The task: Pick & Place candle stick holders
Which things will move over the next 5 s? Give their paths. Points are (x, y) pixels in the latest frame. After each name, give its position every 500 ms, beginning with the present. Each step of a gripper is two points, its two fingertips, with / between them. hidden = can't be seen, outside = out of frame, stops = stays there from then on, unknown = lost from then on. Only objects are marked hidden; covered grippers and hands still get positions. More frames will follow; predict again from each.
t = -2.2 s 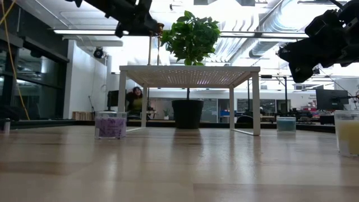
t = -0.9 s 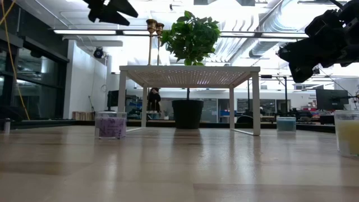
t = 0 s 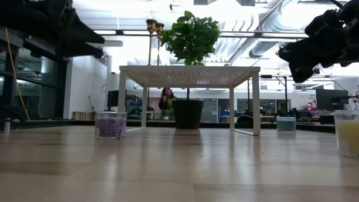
robot's left gripper: (102, 49)/(104, 38) (97, 61)/(97, 50) (97, 48)/(92, 35) (97, 37)/(88, 23) (102, 43)/(94, 30) (105, 48)/(99, 35) (104, 52)/(98, 41) (104, 56)/(98, 45) stops
robot's right gripper: (285, 49)/(279, 56) (289, 46)/(283, 54) (298, 35)/(291, 45) (311, 21)/(304, 32) outside/(354, 38) outside outside outside outside outside outside

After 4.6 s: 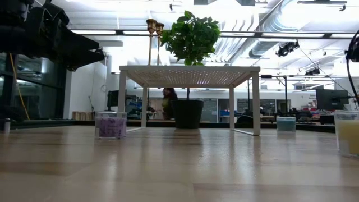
gold candlestick holder: hidden hidden hidden hidden hidden hidden hidden hidden hidden (217, 20) (182, 33)
robot's right gripper: outside outside outside outside outside outside outside outside outside outside (175, 19)/(175, 20)

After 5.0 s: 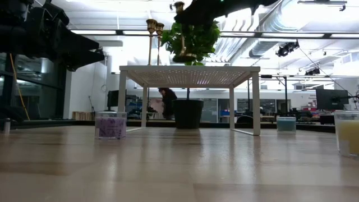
gold candlestick holder: (182, 33) (175, 47) (173, 45) stops
robot's left gripper: (104, 58)/(98, 47) (104, 58)/(97, 48) (102, 65)/(96, 57) (102, 67)/(95, 60) (102, 67)/(95, 60) (102, 68)/(95, 60) (101, 71)/(94, 64) (100, 74)/(93, 68) stops
robot's right gripper: (175, 19)/(175, 20) (168, 37)/(169, 38) (167, 35)/(168, 37) (166, 35)/(167, 37) (163, 39)/(164, 41) (163, 40)/(165, 43) (173, 43)/(177, 48) (207, 45)/(209, 49) (255, 63)/(259, 64) (272, 93)/(277, 93) (284, 105)/(290, 105)

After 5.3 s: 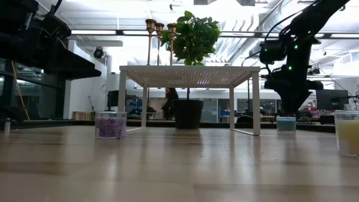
blue candle in glass jar: (286, 125) (286, 125) (287, 125) (288, 125) (286, 119) (279, 95) (269, 67) (261, 60) (253, 60) (241, 59) (228, 59)
robot's right gripper: (287, 114)/(293, 113) (290, 120)/(296, 119) (292, 119)/(293, 119) (291, 119)/(291, 119) (289, 113)/(289, 113) (282, 89)/(282, 89) (269, 62)/(269, 62) (261, 51)/(261, 51) (247, 55)/(247, 55) (228, 43)/(228, 43) (220, 54)/(220, 54)

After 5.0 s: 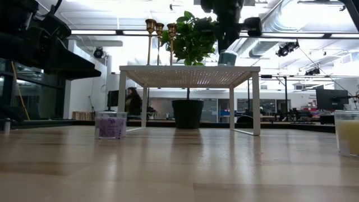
blue candle in glass jar: (227, 59) (226, 64) (226, 68) (226, 68) (226, 70) stops
robot's right gripper: (220, 54)/(220, 54) (220, 58)/(220, 58) (219, 64)/(219, 64) (220, 64)/(220, 64) (219, 64)/(218, 64) (219, 64)/(215, 64) (221, 61)/(216, 62) (225, 44)/(221, 45) (241, 31)/(238, 35) (244, 14)/(242, 21) outside

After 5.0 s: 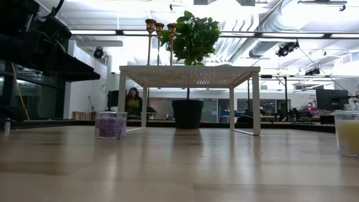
robot's right gripper: outside outside (322, 10)/(322, 17) (355, 75)/(357, 78) outside outside (358, 115)/outside (358, 112)/(352, 116) (355, 113)/(350, 115) (347, 112)/(344, 113) (343, 111)/(335, 114)

